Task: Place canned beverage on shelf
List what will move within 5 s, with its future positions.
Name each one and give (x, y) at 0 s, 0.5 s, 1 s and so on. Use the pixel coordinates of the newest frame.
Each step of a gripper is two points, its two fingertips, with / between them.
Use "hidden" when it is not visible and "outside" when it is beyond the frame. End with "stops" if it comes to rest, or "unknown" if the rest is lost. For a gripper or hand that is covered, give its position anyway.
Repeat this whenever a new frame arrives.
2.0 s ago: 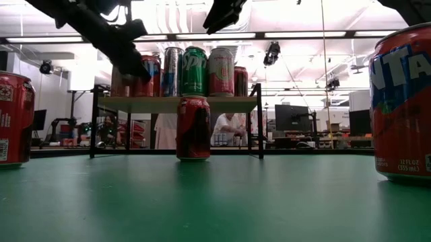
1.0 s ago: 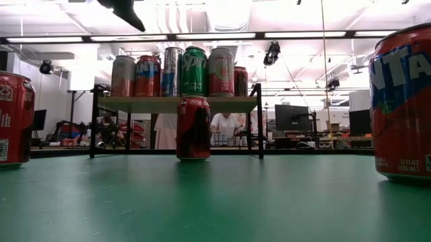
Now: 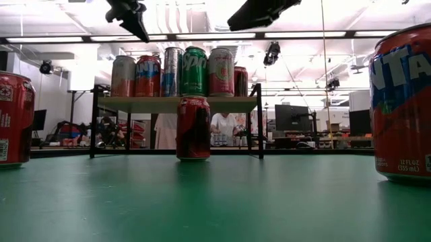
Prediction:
robot's left gripper: (148, 43)/(148, 43) (150, 36)/(150, 36) (153, 46)/(153, 46) (154, 54)/(154, 54) (155, 60)/(155, 60) (154, 56)/(154, 56) (149, 57)/(149, 57) (151, 61)/(151, 61) (151, 61)/(151, 61) (154, 30)/(154, 30) (146, 11)/(146, 11)
robot's right gripper: (229, 22)/(230, 28) (228, 20)/(230, 24) (230, 25)/(232, 28) (232, 28)/(233, 31) (233, 30)/(233, 32) (233, 31)/(234, 33) (233, 31)/(234, 33) (234, 31)/(234, 34) (234, 31)/(234, 34) (232, 28)/(237, 38) (230, 29)/(238, 41)

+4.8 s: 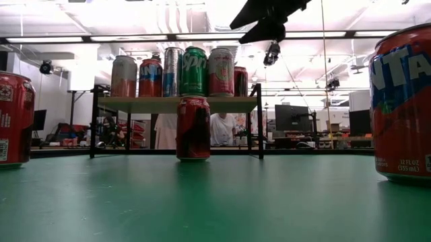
robot's left gripper: outside (143, 37)/(143, 37) (138, 36)/(138, 36) (123, 21)/(123, 21) (114, 21)/(114, 21) (115, 21)/(115, 21) (115, 21)/(115, 21) (115, 21)/(115, 21) (115, 21)/(115, 21) (115, 21)/(115, 21) (120, 7)/(120, 7)
robot's right gripper: (231, 27)/(239, 41) (222, 27)/(231, 37) (190, 22)/(201, 29) (176, 22)/(186, 29) (178, 34)/(178, 34) (173, 39)/(173, 39) (170, 44)/(170, 44) (165, 47)/(165, 47) (160, 42)/(160, 42) (164, 35)/(165, 35) (174, 41)/(174, 41)

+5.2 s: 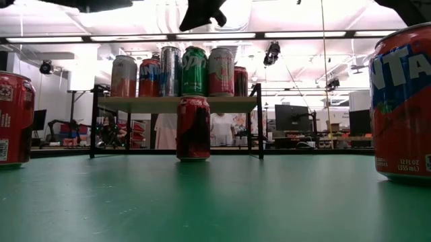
robot's left gripper: (132, 3)/(132, 3) (156, 27)/(156, 27) (166, 48)/(166, 48) (163, 44)/(163, 44) (164, 47)/(164, 47) (164, 45)/(164, 45) (155, 30)/(155, 30) (153, 23)/(153, 23) (155, 27)/(155, 27) (162, 37)/(162, 37) (165, 44)/(165, 44)
robot's right gripper: (181, 31)/(181, 31) (182, 39)/(183, 39) (179, 46)/(179, 46) (177, 48)/(177, 48) (177, 48)/(177, 48) (179, 49)/(179, 49) (173, 35)/(173, 35) (168, 35)/(168, 35) (169, 43)/(169, 43) (175, 48)/(176, 48) (172, 44)/(172, 44)

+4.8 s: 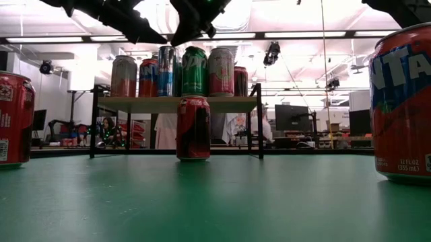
robot's left gripper: (166, 41)/(166, 41) (165, 45)/(165, 45) (166, 46)/(166, 46) (167, 44)/(167, 44) (161, 33)/(161, 33) (155, 51)/(155, 51) (159, 60)/(159, 60) (156, 37)/(156, 37) (147, 39)/(147, 39) stops
robot's right gripper: (172, 44)/(173, 44) (172, 49)/(172, 49) (173, 49)/(173, 49) (175, 51)/(175, 51) (178, 43)/(178, 43) (188, 36)/(188, 36) (189, 39)/(189, 39) (196, 35)/(196, 35) (199, 36)/(200, 36) (197, 50)/(197, 50) (196, 52)/(196, 52)

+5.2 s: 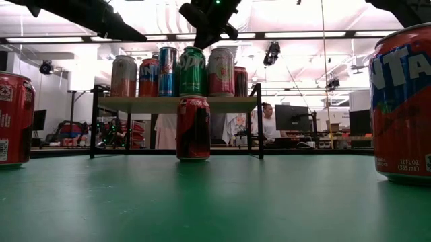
robot's left gripper: (146, 39)/(146, 39) (146, 39)/(146, 39) (146, 39)/(146, 39) (146, 39)/(146, 39) (146, 39)/(146, 39) (146, 39)/(146, 39) (147, 37)/(147, 37) (145, 19)/(145, 19) outside (161, 46)/(161, 46) (165, 62)/(165, 62)
robot's right gripper: (194, 53)/(194, 53) (193, 47)/(193, 47) (224, 56)/(224, 56) (226, 59)/(226, 59) (239, 55)/(239, 55) (231, 56)/(231, 56) (229, 44)/(230, 44) (224, 19)/(224, 19) (232, 17)/(232, 18) (231, 61)/(231, 61) (226, 92)/(226, 92)

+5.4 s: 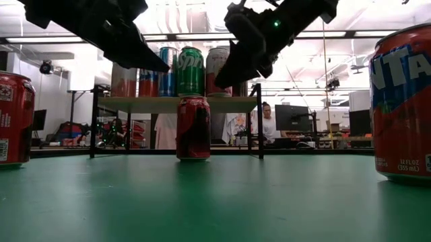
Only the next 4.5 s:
red and black Coca-Cola can: (193, 129) (193, 129) (192, 129) (192, 129) (192, 129) (198, 118) (225, 62) (247, 33) (251, 42) (244, 45)
robot's left gripper: (167, 68)/(167, 68) (166, 72)/(166, 72) (165, 77)/(165, 77) (163, 81)/(163, 81) (163, 81)/(163, 81) (163, 77)/(163, 77) (162, 63)/(162, 63) (161, 32)/(161, 32) outside outside
robot's right gripper: (219, 84)/(222, 86) (202, 94)/(216, 97) (196, 104)/(214, 106) (188, 118)/(208, 119) (185, 117)/(204, 118) (185, 100)/(200, 104) (211, 15)/(223, 31) (244, 13)/(259, 22) (245, 31)/(260, 38) (231, 37)/(247, 42)

